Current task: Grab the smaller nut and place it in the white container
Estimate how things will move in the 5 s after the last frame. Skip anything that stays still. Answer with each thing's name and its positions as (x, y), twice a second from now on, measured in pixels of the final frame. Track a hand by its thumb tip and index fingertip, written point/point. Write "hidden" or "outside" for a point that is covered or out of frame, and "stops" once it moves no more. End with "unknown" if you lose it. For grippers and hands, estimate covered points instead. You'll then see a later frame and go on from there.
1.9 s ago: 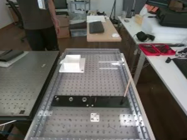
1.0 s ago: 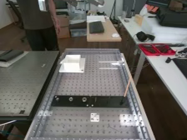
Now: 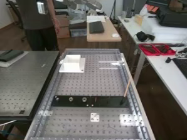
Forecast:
white and grey robot hand: (75, 8)/(100, 9) (84, 15)/(102, 10) (92, 21)/(103, 10) (81, 38)/(93, 26) (66, 58)/(81, 47) (57, 74)/(74, 61) (59, 81)/(73, 69) (62, 87)/(73, 76) (63, 95)/(74, 85) (65, 105)/(74, 96) (65, 112)/(74, 103)
human hand in dark glove on the left: outside outside outside outside (21, 3)/(22, 7) (23, 7)/(22, 11) (23, 12)/(22, 16) (23, 17)/(22, 21) (24, 22)/(22, 26) (25, 26)/(23, 30) (25, 29)/(23, 34)
bare human hand on the right: (58, 31)/(57, 35) (58, 31)/(57, 35) (57, 31)/(56, 34) outside (53, 27)/(52, 30) (53, 30)/(52, 34) (48, 32)/(48, 36) (44, 32)/(44, 37) (43, 32)/(42, 36) stops

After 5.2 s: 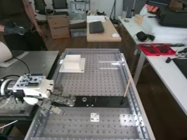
white and grey robot hand: (64, 114)/(73, 104) (63, 116)/(72, 106) (64, 116)/(73, 107) (64, 117)/(73, 107) (64, 118)/(73, 108) (64, 118)/(74, 108) (65, 118)/(74, 108) (65, 118)/(74, 108) (65, 117)/(75, 108) (66, 117)/(75, 107) (66, 116)/(76, 106)

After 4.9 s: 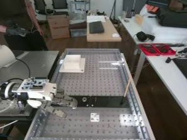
white and grey robot hand: (66, 117)/(76, 107) (68, 113)/(77, 102) (70, 109)/(78, 98) (73, 101)/(81, 91) (78, 90)/(84, 81) (82, 79)/(86, 71) (87, 69)/(89, 61) (91, 61)/(92, 54) (92, 62)/(94, 56) (93, 57)/(97, 50) (107, 28)/(113, 17)
human hand in dark glove on the left: (28, 32)/(25, 36) (28, 30)/(26, 33) (29, 27)/(26, 31) outside outside outside outside outside outside outside outside
bare human hand on the right: (43, 33)/(42, 36) (43, 32)/(42, 36) (42, 32)/(42, 36) outside outside outside outside outside outside (53, 30)/(53, 34) outside

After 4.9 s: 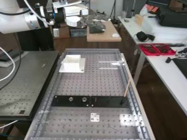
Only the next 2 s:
white and grey robot hand: (105, 29)/(110, 19) (117, 20)/(127, 10) (116, 25)/(128, 15) (114, 27)/(126, 16) (111, 25)/(123, 14)
bare human hand on the right: outside (90, 30)/(96, 27) (90, 29)/(96, 27) (83, 26)/(90, 23) (67, 22)/(70, 20)

